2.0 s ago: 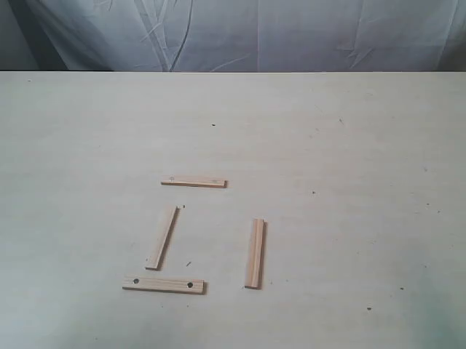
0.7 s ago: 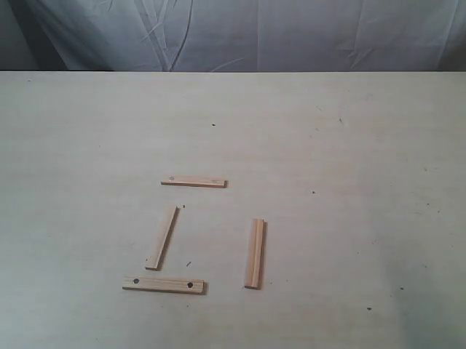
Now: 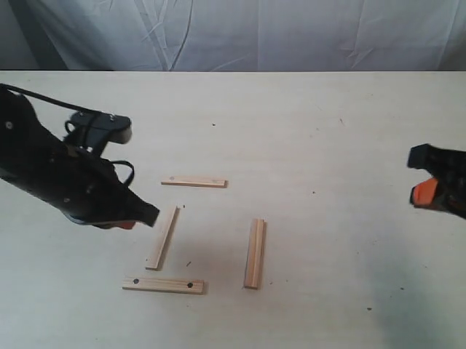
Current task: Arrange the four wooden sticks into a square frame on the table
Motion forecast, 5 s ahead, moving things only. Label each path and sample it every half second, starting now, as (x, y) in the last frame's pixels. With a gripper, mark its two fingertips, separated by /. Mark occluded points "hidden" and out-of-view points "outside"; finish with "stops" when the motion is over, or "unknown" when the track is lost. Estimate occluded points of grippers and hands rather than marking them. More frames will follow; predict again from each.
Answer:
thin wooden stick with faint dots: (194, 182) (194, 182) (194, 182) (194, 182) (194, 182) (194, 182) (194, 182) (194, 182) (201, 183) (205, 184) (205, 184)
wooden stick with reddish grain: (255, 253) (255, 253) (255, 253) (255, 253) (255, 253) (256, 253) (276, 208) (252, 188) (230, 196) (229, 187) (239, 163)
robot's left gripper: (134, 222)/(134, 222) (148, 227)/(173, 231) (155, 242)/(168, 245) (155, 180)/(155, 180) (117, 168)/(117, 168) (118, 168)/(118, 168) (113, 144)/(114, 144) (144, 175)/(145, 175) (170, 180)/(170, 180) stops
robot's right gripper: (415, 198)/(415, 198) (389, 216)/(389, 216) (390, 215)/(390, 215) (351, 202)/(351, 202) (258, 231)/(266, 230) (245, 258)/(265, 259) (264, 209)/(279, 211) (239, 192)/(253, 193) (214, 210)/(227, 210) (222, 180)/(236, 179) (224, 186)/(236, 183)

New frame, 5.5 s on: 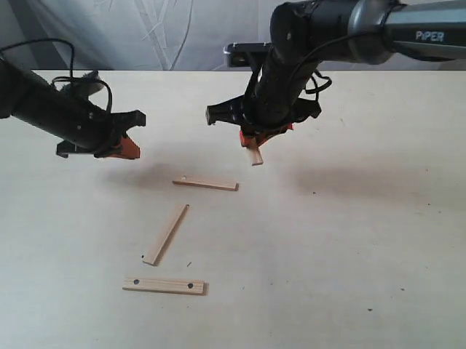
thin wooden stick with faint dots: (205, 184) (208, 184) (213, 183) (218, 179) (220, 177) stops
plain pale wooden stick: (165, 235) (165, 235) (165, 235) (165, 235) (165, 235) (165, 235) (172, 235) (177, 235) (177, 233) (182, 225) (190, 209)
wooden stick with reddish grain: (250, 139) (232, 181) (229, 198) (236, 195) stops
robot's left gripper: (144, 160)/(144, 160) (96, 151)/(96, 151) (81, 166)/(82, 166) (80, 162)/(80, 162) (107, 174)/(107, 174) (146, 210)/(170, 212) (166, 230)/(177, 232) (189, 176)/(189, 176) (172, 216)/(173, 217) (171, 239)/(188, 250) (190, 187)/(203, 191)
robot's right gripper: (238, 148)/(251, 146) (209, 196)/(223, 195) (218, 207)/(232, 206) (228, 191)/(242, 190) (224, 196)/(249, 194) (272, 128)/(301, 130) (270, 127)/(300, 129) (274, 126)/(304, 126) (314, 128)/(342, 131) (310, 172)/(338, 176) (309, 169)/(337, 173)

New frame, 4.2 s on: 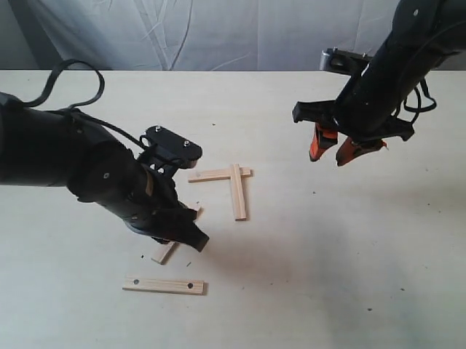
plain pale wooden stick: (178, 234) (186, 217) (194, 201) (198, 193) (197, 195) (197, 195) (196, 195) (196, 195) (195, 195) (198, 196) (203, 197)
wooden stick with reddish grain: (238, 192) (238, 192) (238, 192) (233, 198) (229, 202) (229, 202) (230, 203) (230, 204) (231, 205) (234, 200) (240, 185)
robot's left gripper: (169, 223)/(186, 234) (176, 240)/(188, 247) (193, 180)/(206, 180) (195, 201)/(208, 201) (190, 201)/(213, 200) (132, 154)/(165, 151) (40, 150)/(77, 147) (43, 148)/(79, 145) (43, 148)/(79, 145) (43, 148)/(79, 145) (46, 146)/(82, 142)
robot's right gripper: (309, 158)/(336, 162) (309, 171)/(337, 175) (309, 167)/(336, 171) (308, 166)/(336, 170) (308, 166)/(335, 169) (259, 170)/(284, 169) (212, 214)/(234, 202) (214, 208)/(235, 193) (217, 215)/(237, 201) (218, 175)/(231, 172) (237, 190)/(250, 189)

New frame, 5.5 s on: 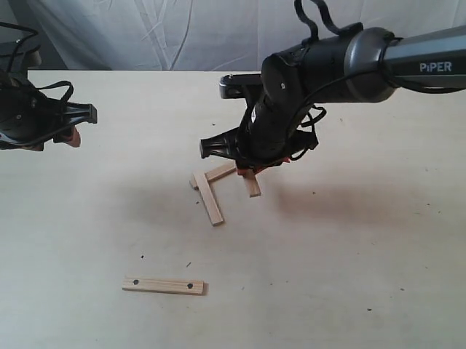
wooden stick with reddish grain: (246, 170) (231, 195) (215, 219) (204, 223) (250, 225) (284, 228) stops
wooden stick with two dark dots: (163, 285) (163, 285) (163, 285) (163, 285) (163, 285) (163, 285) (173, 254) (201, 215) (238, 185) (242, 184) (234, 195)
robot's left gripper: (46, 146)/(82, 142) (51, 147)/(87, 143) (51, 147)/(87, 144) (51, 148)/(87, 144) (53, 148)/(88, 145) (54, 147)/(89, 144) (54, 147)/(89, 144) stops
robot's right gripper: (237, 171)/(251, 170) (205, 215)/(227, 209) (196, 223)/(222, 213) (206, 257)/(219, 250) (283, 244)/(296, 234) (193, 282)/(211, 252) (177, 298)/(183, 282) (241, 158)/(254, 153) (245, 187)/(257, 183) (245, 189)/(257, 186) (244, 181)/(257, 177)

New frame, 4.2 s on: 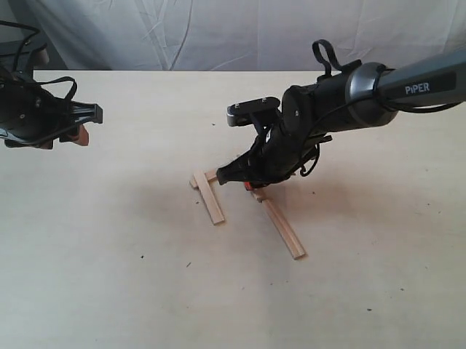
thin wooden stick with faint dots: (219, 173) (214, 175) (209, 177) (205, 179) stops
plain pale wooden stick: (208, 198) (205, 201) (201, 204) (199, 206) stops
wooden stick with two dark dots: (248, 177) (239, 188) (230, 200) (224, 211) (228, 219) (228, 220) (228, 220) (228, 219) (231, 216) stops
robot's right gripper: (245, 188)/(257, 184) (246, 190)/(257, 186) (235, 205)/(247, 199) (224, 224)/(235, 216) (223, 223)/(241, 208) (213, 221)/(233, 210) (215, 230)/(234, 219) (217, 226)/(236, 215) (235, 189)/(235, 189) (227, 218)/(230, 216) (220, 222)/(234, 213)

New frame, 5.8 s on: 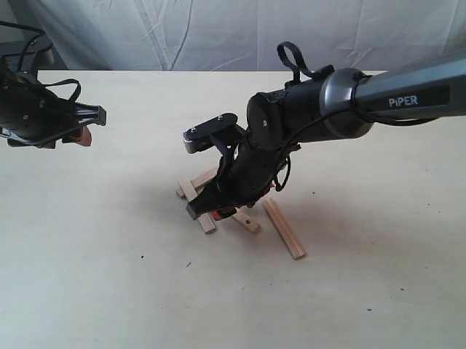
wooden stick with two dark dots: (232, 212) (227, 215) (227, 215) (227, 215) (227, 215) (219, 216) (219, 216) (238, 209) (250, 204) stops
robot's right gripper: (212, 217)/(234, 203) (214, 224)/(236, 210) (211, 215)/(234, 201) (210, 228)/(234, 215) (206, 218)/(230, 207) (210, 228)/(234, 216) (211, 223)/(235, 211) (244, 211)/(267, 196) (235, 198)/(251, 192) (227, 206)/(248, 199) (225, 214)/(246, 208)

